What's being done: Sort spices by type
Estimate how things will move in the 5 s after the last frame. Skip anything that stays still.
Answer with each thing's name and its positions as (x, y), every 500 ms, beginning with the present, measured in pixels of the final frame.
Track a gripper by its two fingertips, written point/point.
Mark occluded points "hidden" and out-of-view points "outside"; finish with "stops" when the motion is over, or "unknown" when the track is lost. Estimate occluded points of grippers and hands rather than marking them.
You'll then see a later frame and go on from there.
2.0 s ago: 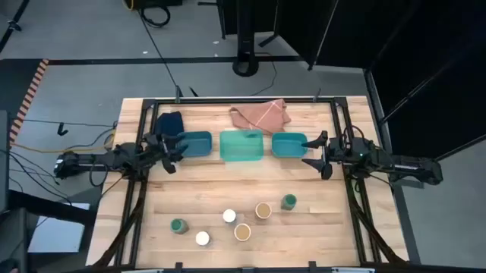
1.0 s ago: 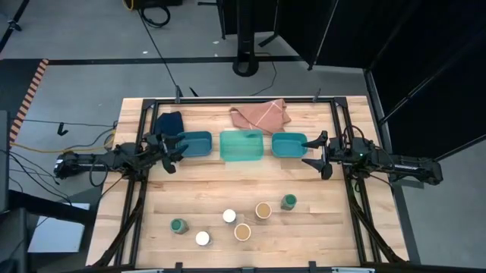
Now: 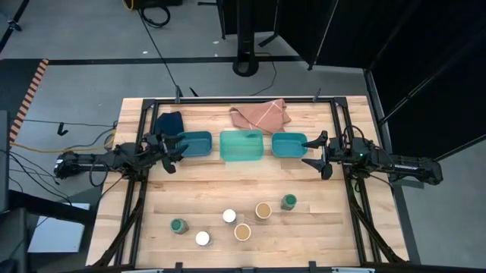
robot's left gripper: (185, 136)/(188, 145) (185, 135)/(187, 144) (184, 136)/(186, 144) (183, 134)/(184, 142) (179, 130)/(180, 137) (174, 127)/(171, 131) (137, 111)/(129, 119) (148, 98)/(143, 109) (160, 103)/(157, 115) (171, 107)/(171, 118) (192, 121)/(194, 133)
robot's right gripper: (301, 160)/(301, 145) (301, 160)/(301, 145) (301, 160)/(301, 145) (301, 158)/(301, 144) (303, 155)/(303, 141) (319, 138)/(316, 126) (368, 117)/(362, 101) (419, 97)/(411, 73) (360, 100)/(360, 83) (300, 160)/(298, 145) (289, 199)/(288, 183)

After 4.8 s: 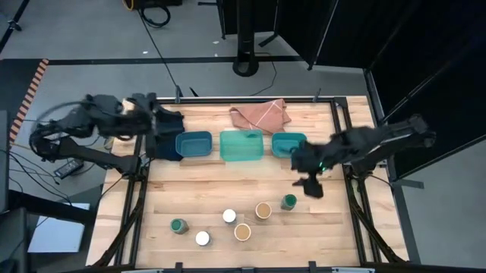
robot's left gripper: (185, 116)/(186, 128) (200, 131)/(203, 141) stops
robot's right gripper: (293, 187)/(292, 172) (288, 203)/(288, 187) (288, 208)/(289, 189) (287, 208)/(288, 189) (288, 211)/(288, 192) (290, 210)/(292, 193) (289, 210)/(291, 192) (287, 205)/(288, 190) (284, 198)/(286, 188) (282, 171)/(284, 162) (283, 137)/(289, 131)

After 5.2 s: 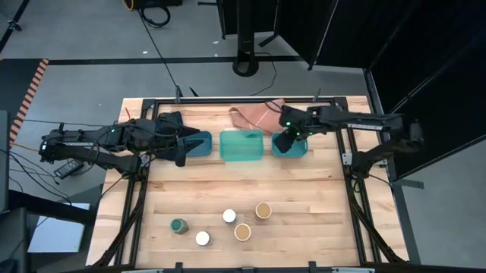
robot's left gripper: (200, 130)/(203, 139) (199, 128)/(203, 138) (199, 128)/(203, 138) (199, 128)/(203, 138) (201, 136)/(204, 146) (197, 159)/(197, 169) (195, 176)/(195, 188) (215, 183)/(214, 196) (229, 193)/(229, 208) (231, 202)/(232, 217) (231, 203)/(232, 218)
robot's right gripper: (281, 140)/(288, 134) (279, 142)/(288, 137) (275, 139)/(285, 134) (272, 141)/(281, 134) (269, 136)/(277, 127) (274, 125)/(280, 112) (279, 129)/(283, 115) (279, 133)/(281, 118) stops

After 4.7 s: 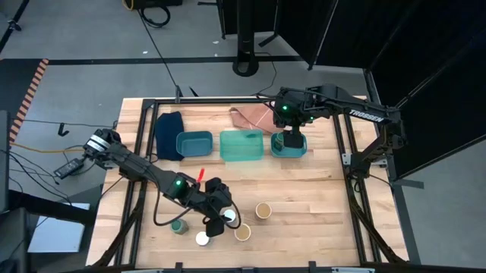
robot's left gripper: (231, 203)/(232, 219) (232, 205)/(233, 220) (231, 206)/(233, 221) (232, 205)/(234, 220) (234, 206)/(235, 221) (233, 208)/(235, 220) (233, 209)/(234, 217) (229, 205)/(229, 215) (225, 200)/(219, 214) (227, 199)/(217, 210) (233, 200)/(221, 209)

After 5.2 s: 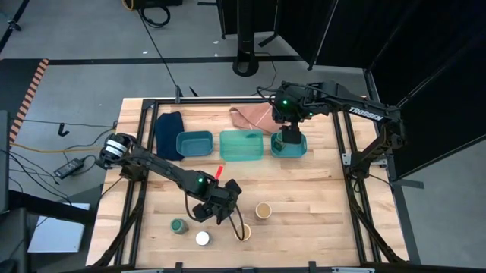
white-lidded spice jar: hidden hidden hidden hidden hidden hidden (231, 131) (228, 133) (232, 136) (235, 139) (237, 141)
robot's left gripper: (233, 201)/(221, 210) (234, 204)/(221, 212) (232, 205)/(221, 211) (233, 203)/(226, 209) (237, 183)/(235, 192) (238, 155)/(240, 164) (233, 123)/(240, 129) (229, 127)/(238, 131) (227, 130)/(236, 132) (231, 132)/(239, 134) (234, 133)/(243, 136)
robot's right gripper: (280, 130)/(281, 114) (279, 129)/(280, 114) (278, 130)/(279, 115) (278, 129)/(279, 115) (276, 128)/(277, 114) (277, 127)/(278, 114) (277, 126)/(278, 114) (276, 122)/(278, 110) (275, 120)/(278, 109) (273, 119)/(276, 107) (274, 116)/(277, 105)

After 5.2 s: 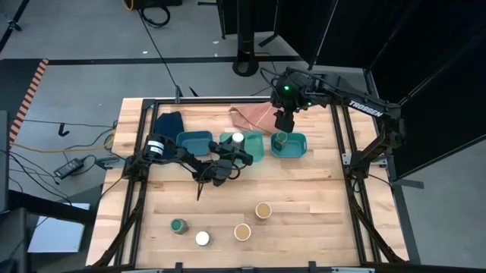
robot's left gripper: (234, 133)/(245, 137) (234, 133)/(246, 137) (235, 132)/(249, 137) (231, 125)/(246, 130) (207, 103)/(224, 109) (170, 104)/(186, 111) (157, 113)/(169, 123) (154, 135)/(158, 151) (151, 146)/(151, 165) (151, 149)/(150, 168) (151, 151)/(151, 170)
robot's right gripper: (274, 115)/(278, 104) (275, 114)/(278, 103) (275, 115)/(278, 102) (275, 115)/(278, 102) (274, 119)/(276, 105) (254, 139)/(254, 123) (214, 168)/(213, 151) (204, 200)/(202, 183) (192, 207)/(193, 191) (191, 233)/(190, 217) (199, 244)/(196, 227)

